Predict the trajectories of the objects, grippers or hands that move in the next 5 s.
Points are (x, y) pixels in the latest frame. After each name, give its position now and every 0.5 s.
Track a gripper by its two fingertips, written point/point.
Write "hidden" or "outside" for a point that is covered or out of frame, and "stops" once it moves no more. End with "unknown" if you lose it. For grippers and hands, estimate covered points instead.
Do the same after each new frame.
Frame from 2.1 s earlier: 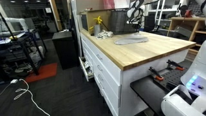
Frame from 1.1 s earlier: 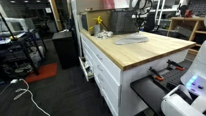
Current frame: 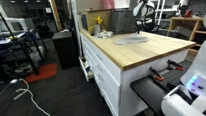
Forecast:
gripper: (139, 33)/(139, 33) (140, 34)/(140, 34) (145, 32)/(145, 32) (145, 30)/(143, 30) (145, 30)/(143, 30) (144, 26)/(138, 27) (140, 26)/(134, 27) (137, 30)/(133, 31) (136, 34)/(136, 35) (137, 37)/(137, 37) (138, 38)/(138, 38)

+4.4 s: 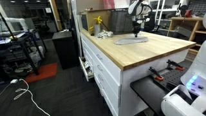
grey cloth: (132, 40) (132, 40) (132, 40) (132, 40) (132, 40) (132, 40) (136, 40) (142, 41) (144, 41) (146, 41) (147, 41)
gripper: (136, 37)/(136, 37) (138, 38)/(138, 38) (138, 38)/(138, 38) (137, 39)/(137, 39) (137, 39)/(137, 39) (137, 39)/(137, 39) (144, 40)/(144, 40) (152, 41)/(152, 41) (155, 41)/(155, 41) (157, 41)/(157, 41) (159, 39)/(159, 39)

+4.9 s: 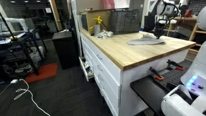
gripper: (158, 40)/(158, 40) (159, 38)/(159, 38) (159, 38)/(158, 38) (161, 30)/(156, 29) (158, 24)/(151, 23) (150, 23)/(142, 21) (149, 24)/(141, 22) (144, 28)/(136, 27) (139, 34)/(136, 33) (136, 37)/(136, 37) (134, 40)/(133, 40)

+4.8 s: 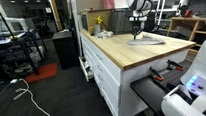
grey cloth: (147, 41) (147, 41) (146, 41) (144, 42) (142, 43) (141, 44) stops
gripper: (135, 39)/(135, 39) (133, 40)/(133, 40) (134, 42)/(133, 42) (130, 44)/(130, 44) (128, 46)/(128, 46) (129, 48)/(129, 48) (132, 50)/(132, 50) (137, 47)/(137, 47) (140, 36)/(140, 36) (137, 37)/(137, 37) (141, 42)/(140, 42)

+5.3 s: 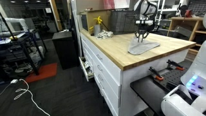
gripper: (142, 43)/(139, 42) (143, 41)/(137, 41) (151, 37)/(143, 35) (153, 41)/(145, 37) (154, 40)/(145, 37) (155, 40)/(147, 37) (161, 41)/(152, 38) (166, 35)/(157, 33) (165, 37)/(155, 36) (163, 39)/(153, 38) (162, 42)/(152, 41)

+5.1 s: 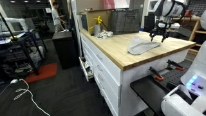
gripper: (162, 42)/(152, 41) (159, 44)/(154, 43) (159, 43)/(158, 43) (164, 42)/(158, 42) (162, 42)/(162, 42) (165, 41)/(160, 41) (168, 40)/(158, 39) (167, 40)/(156, 40) (164, 41)/(156, 41) (161, 42)/(159, 42) (160, 42)/(160, 42)

